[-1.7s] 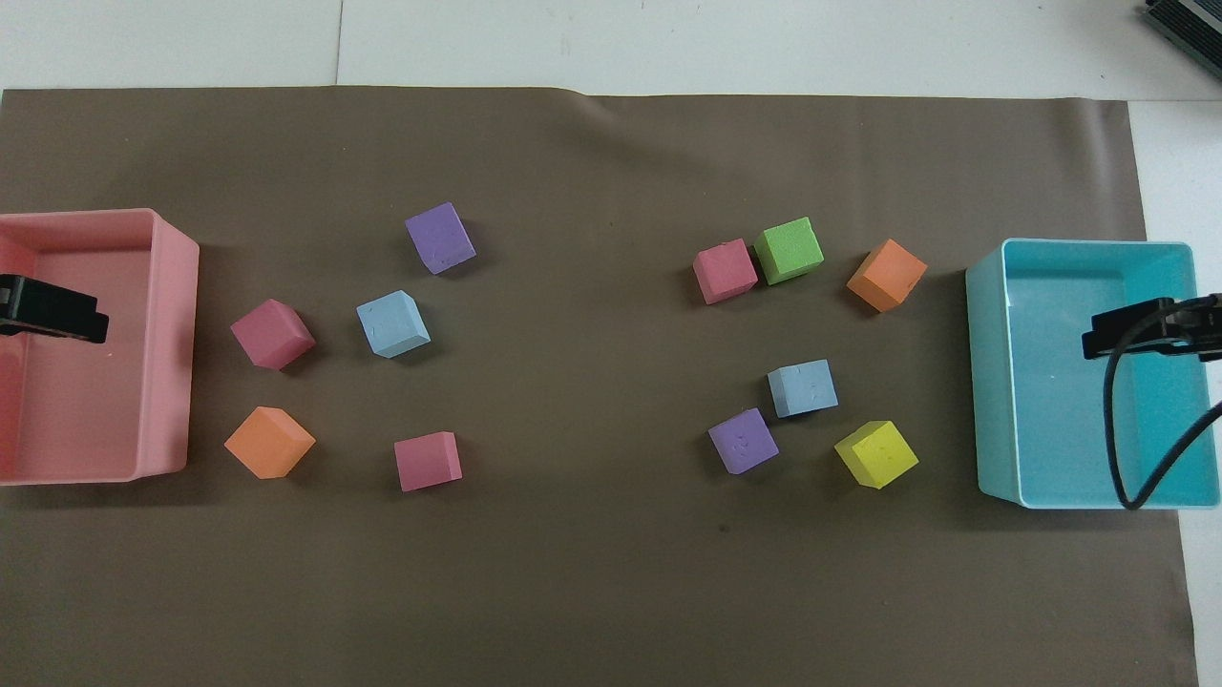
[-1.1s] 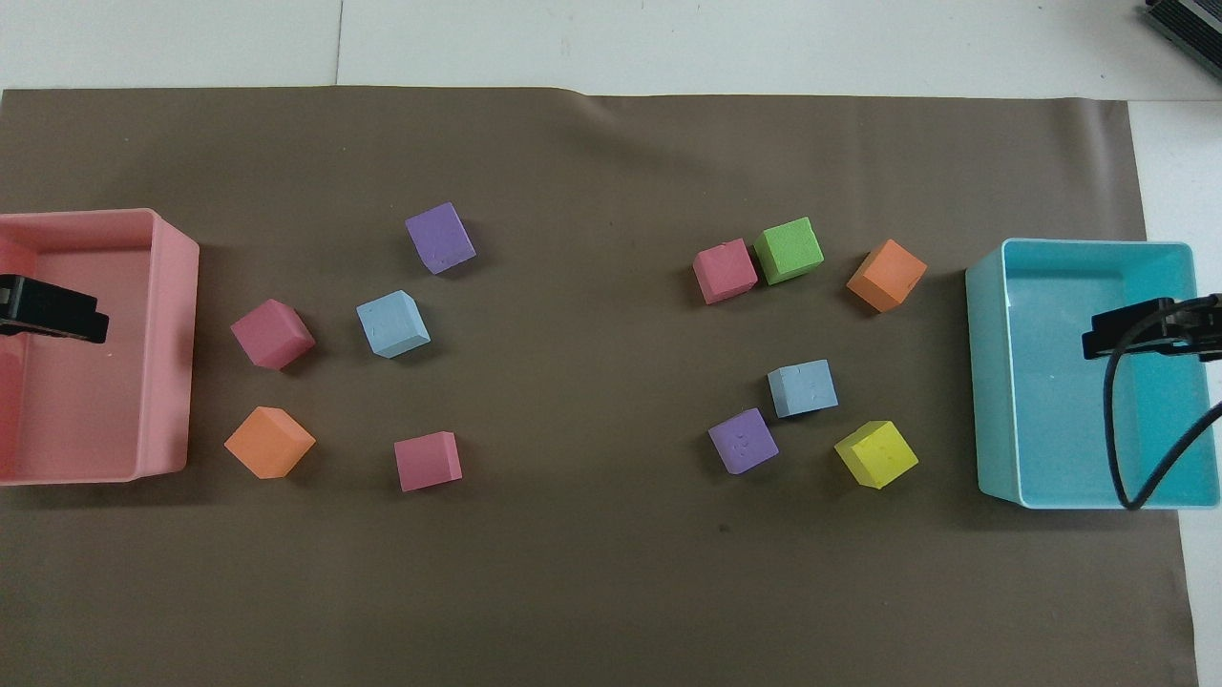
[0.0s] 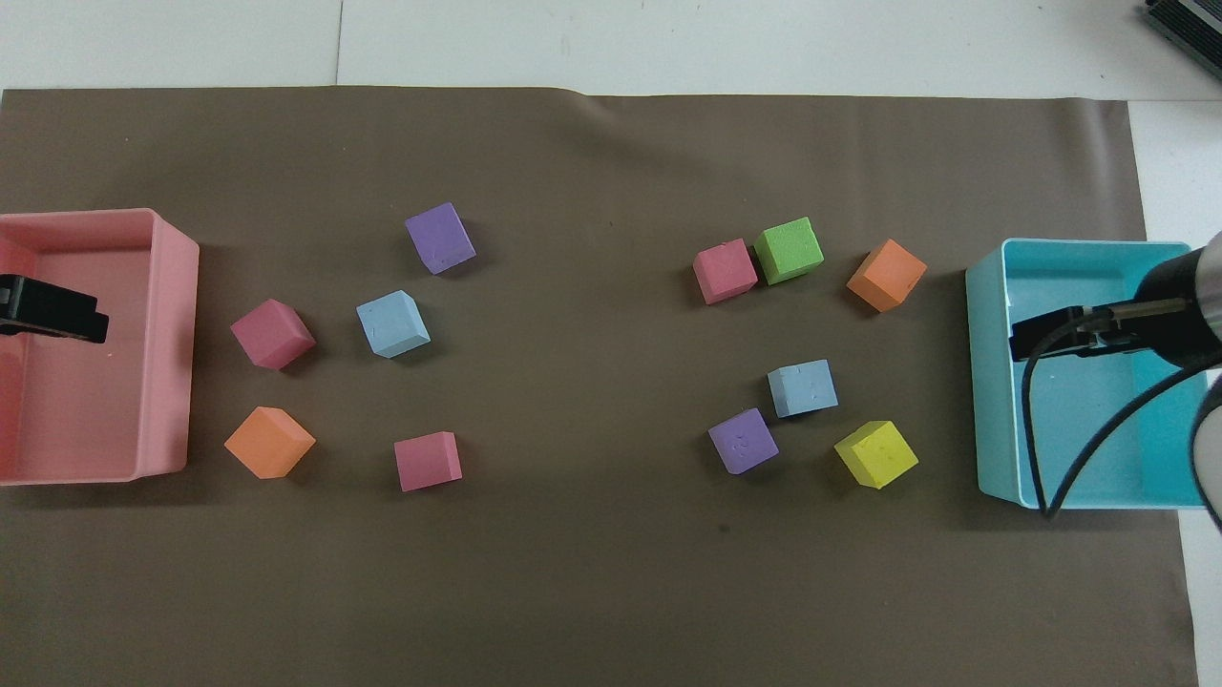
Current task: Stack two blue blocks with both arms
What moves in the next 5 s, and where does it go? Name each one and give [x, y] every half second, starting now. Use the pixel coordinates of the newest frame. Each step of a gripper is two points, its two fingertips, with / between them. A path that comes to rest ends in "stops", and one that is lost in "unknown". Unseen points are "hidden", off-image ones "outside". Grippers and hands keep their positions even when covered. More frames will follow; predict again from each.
light blue block: [802, 387] [802, 387] [802, 387] [802, 387] [802, 387] [803, 386] [806, 372] [800, 342] [778, 309] [731, 311] hidden
robot's right gripper: [1043, 332]/[950, 343] [891, 347]/[817, 364] [857, 368]/[789, 385] [847, 380]/[782, 396] [839, 389]/[777, 404] [832, 396]/[780, 408] [828, 387]/[788, 397] [846, 349]/[802, 357] [802, 332]/[756, 336] [668, 343]/[624, 346] [623, 351]/[581, 351]

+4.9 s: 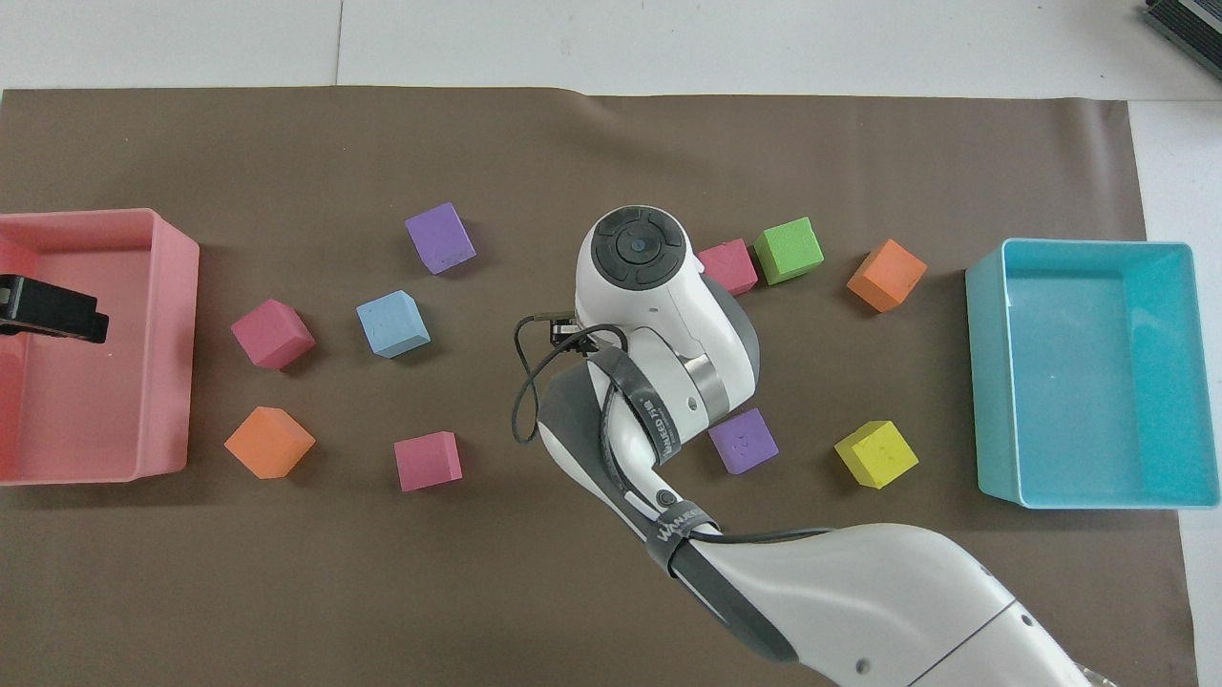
robot's left gripper: [86, 326]/outside [86, 326]/outside [87, 327]/outside [88, 327]/outside [86, 312]/outside [93, 289]/outside [183, 239]/[77, 242] [317, 268]/[231, 276] [378, 285]/[302, 296] [400, 285]/[329, 297] [423, 295]/[357, 308]
robot's right gripper: [633, 347]/[590, 347] [616, 356]/[575, 355] [624, 369]/[583, 370] [624, 371]/[584, 372] [625, 373]/[585, 373] [639, 371]/[573, 370] [642, 350]/[572, 348] [716, 321]/[638, 318] [715, 325]/[651, 315] [681, 338]/[660, 336] [666, 342]/[665, 342]

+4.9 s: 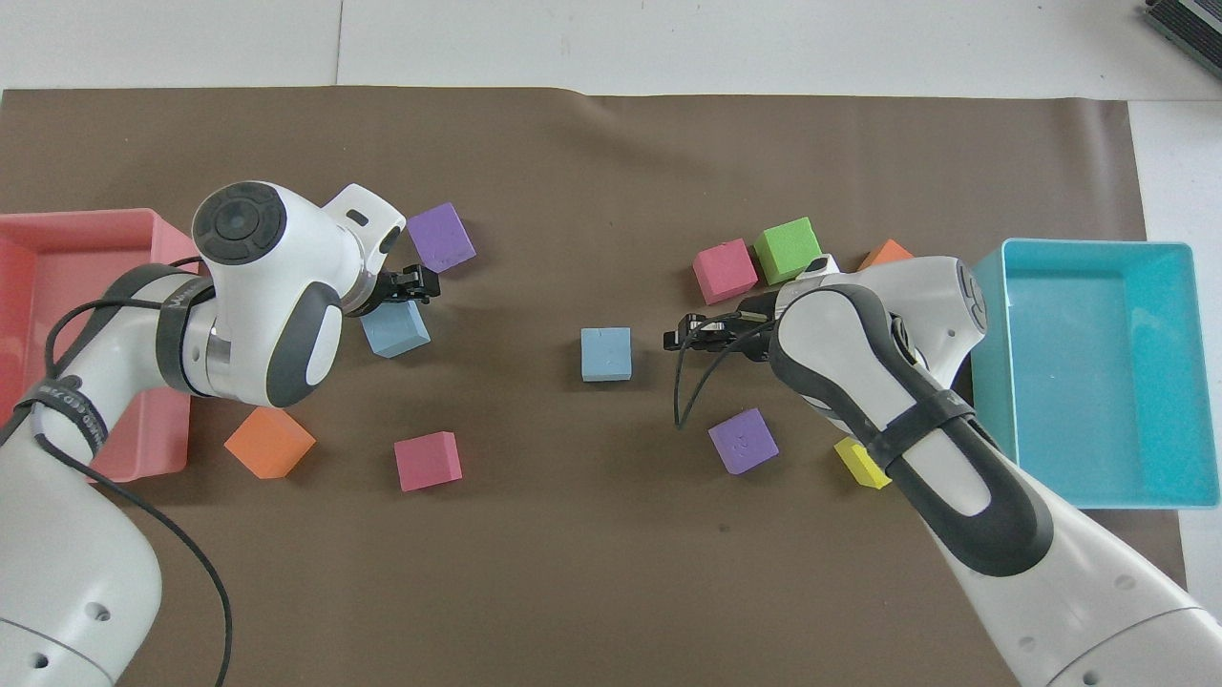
light blue block: [393, 322] [393, 322] [393, 323] [393, 324] [397, 324] [391, 317] [416, 302] [544, 325] [594, 336] hidden hidden
robot's left gripper: [418, 292]/[351, 305] [427, 300]/[361, 313] [425, 307]/[359, 321] [413, 319]/[372, 328] [416, 319]/[375, 328] [403, 305]/[359, 314] [456, 302]/[410, 304] [570, 327]/[524, 323] [618, 334]/[572, 331] [627, 341]/[582, 339] [627, 345]/[583, 345]

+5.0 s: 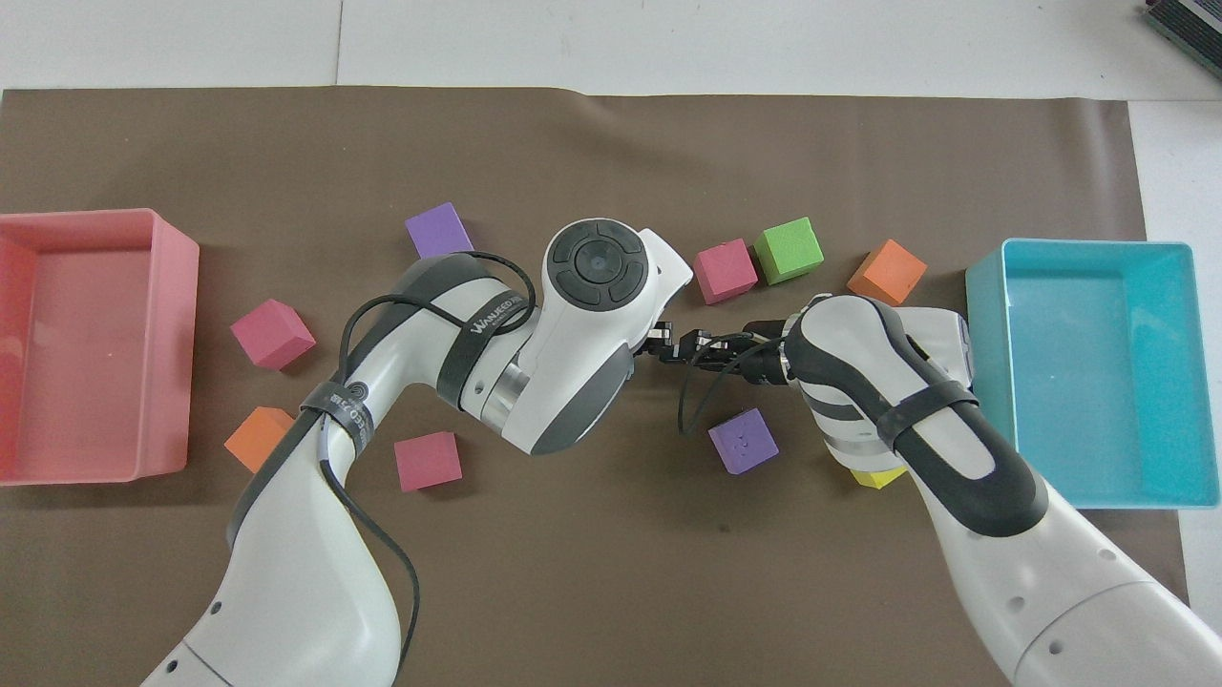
robot's left gripper: [627, 346]/[583, 345] [625, 350]/[581, 349] [627, 349]/[579, 348] [638, 345]/[567, 345] [633, 321]/[555, 323] [544, 339]/[462, 336] [391, 337]/[305, 325] [264, 303]/[168, 289] [186, 289]/[80, 278] [175, 292]/[69, 281] [171, 315]/[65, 304]
robot's right gripper: [662, 355]/[662, 355] [662, 355]/[662, 355] [662, 355]/[662, 355] [662, 355]/[662, 355] [663, 354]/[662, 354] [675, 334]/[675, 334] [743, 310]/[718, 310] [824, 296]/[764, 298] [933, 283]/[858, 283] [1082, 292]/[998, 282] [1183, 311]/[1081, 302]

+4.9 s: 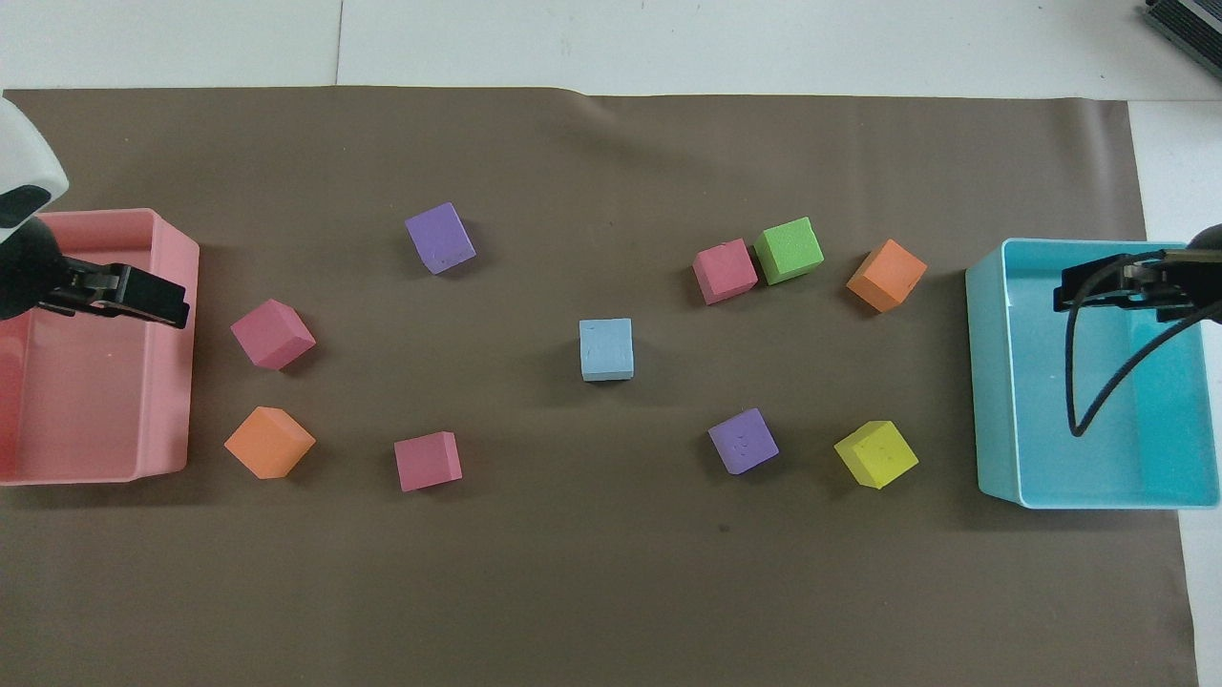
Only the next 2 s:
robot's right gripper: [1148, 307]/[1053, 298] [1208, 318]/[1098, 312] [1198, 327]/[1087, 323] [1201, 337]/[1090, 333] [1200, 338]/[1089, 333]

